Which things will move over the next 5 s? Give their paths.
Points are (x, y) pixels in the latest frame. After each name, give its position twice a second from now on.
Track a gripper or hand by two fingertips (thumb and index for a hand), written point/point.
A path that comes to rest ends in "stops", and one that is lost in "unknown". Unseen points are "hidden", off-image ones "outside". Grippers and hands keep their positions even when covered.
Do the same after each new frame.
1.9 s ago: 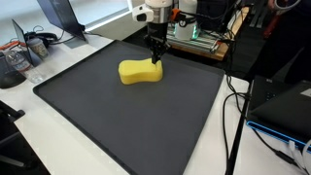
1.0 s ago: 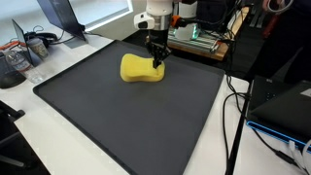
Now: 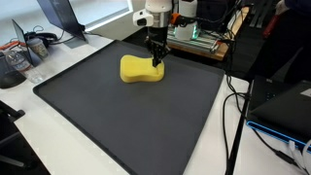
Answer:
wooden stick with black holder: (155, 66) (158, 59) (160, 51) (164, 47) (170, 56) (173, 70) (165, 74) (156, 77) (145, 77) (136, 65) (136, 54)
human hand on the right: (277, 8)/(277, 14) (277, 8)/(278, 14) (277, 9)/(278, 14) (278, 9)/(279, 15) (282, 10)/(283, 15) (288, 10)/(289, 15) (285, 10)/(286, 15) (282, 10)/(284, 15) (278, 9)/(280, 15) (273, 8)/(274, 14) (272, 8)/(273, 14)
gripper: (156, 62)/(158, 63) (154, 55)/(156, 56) (154, 42)/(157, 43) (165, 39)/(167, 40) (172, 52)/(174, 53) (175, 67)/(177, 68) (171, 77)/(173, 78) (161, 78)/(164, 80) (145, 73)/(147, 74) (133, 59)/(135, 60) (134, 49)/(135, 50)

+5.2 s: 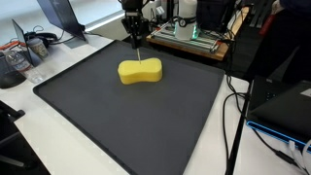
wooden stick with black holder: (138, 50) (149, 43) (154, 43) (160, 43) (163, 41) (155, 39) (143, 35) (140, 35) (130, 38) (114, 41) (104, 49)
human hand on the left: outside outside outside outside outside outside outside outside outside (251, 1)/(246, 6) (253, 9)/(248, 19)
gripper: (136, 45)/(138, 45) (147, 37)/(149, 38) (152, 37)/(154, 37) (159, 38)/(161, 38) (163, 37)/(165, 37) (154, 34)/(155, 34) (139, 30)/(140, 30) (139, 30)/(140, 30) (130, 33)/(130, 33) (113, 38)/(113, 37) (103, 45)/(103, 45)

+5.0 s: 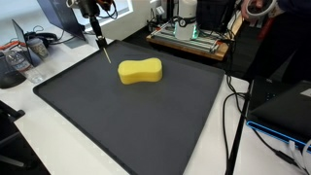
wooden stick with black holder: (104, 49) (96, 56) (100, 56) (111, 53) (123, 48) (132, 49) (137, 53) (140, 58) (140, 62) (138, 66) (137, 65)
human hand on the left: (253, 9)/(248, 19) (285, 16)/(277, 24) outside outside outside outside outside outside outside outside outside
human hand on the right: (270, 11)/(271, 17) outside (271, 12)/(272, 17) (272, 11)/(274, 17) (276, 10)/(277, 16) stops
gripper: (103, 45)/(103, 45) (95, 53)/(95, 53) (95, 52)/(96, 53) (107, 49)/(109, 49) (122, 43)/(124, 43) (130, 44)/(132, 45) (133, 44)/(135, 45) (139, 52)/(141, 53) (139, 60)/(141, 61) (137, 62)/(139, 63) (137, 62)/(139, 63)

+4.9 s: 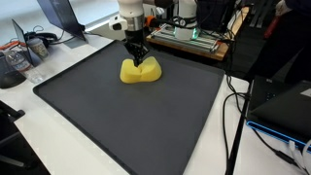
wooden stick with black holder: (138, 66) (136, 63) (135, 57) (132, 50) (137, 48) (142, 45) (146, 47) (152, 54) (152, 62) (143, 66) (123, 64)
human hand on the right: (276, 10)/(277, 16) (275, 9)/(276, 15) (275, 9)/(276, 15) (275, 9)/(276, 15) (276, 9)/(277, 15) (277, 10)/(278, 15) (281, 10)/(282, 16) (289, 11)/(290, 16) (290, 10)/(291, 16) (286, 10)/(287, 16) (279, 11)/(280, 16)
gripper: (137, 62)/(139, 63) (136, 59)/(138, 60) (134, 54)/(136, 54) (130, 46)/(131, 47) (129, 39)/(131, 40) (139, 39)/(140, 40) (144, 42)/(146, 44) (153, 50)/(155, 52) (159, 60)/(161, 62) (142, 63)/(144, 65) (121, 62)/(122, 64)

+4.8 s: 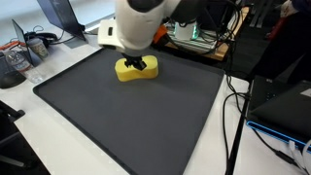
wooden stick with black holder: (129, 65) (114, 64) (104, 61) (99, 60) (101, 61) (107, 53) (114, 47) (121, 39) (122, 32) (118, 28) (129, 31)
human hand on the left: outside (272, 1)/(267, 5) (250, 1)/(245, 5) outside outside outside outside outside outside outside outside
human hand on the right: (281, 10)/(282, 16) (276, 11)/(277, 17) (274, 11)/(275, 17) (274, 11)/(275, 17) (274, 10)/(275, 15) (274, 9)/(275, 15) (275, 8)/(276, 14) (276, 7)/(277, 13) stops
gripper: (129, 61)/(131, 63) (111, 61)/(112, 62) (101, 58)/(102, 59) (97, 57)/(98, 58) (99, 59)/(99, 59) (106, 52)/(106, 51) (113, 44)/(113, 43) (121, 36)/(121, 36) (121, 28)/(122, 28) (117, 24)/(117, 24) (129, 28)/(130, 28)

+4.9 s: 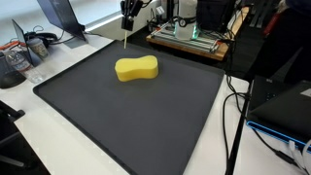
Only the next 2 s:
wooden stick with black holder: (126, 31) (148, 33) (152, 28) (143, 29) (137, 32)
gripper: (126, 27)/(128, 27) (149, 29)/(151, 29) (152, 20)/(154, 21) (142, 25)/(144, 26) (131, 26)/(133, 27)

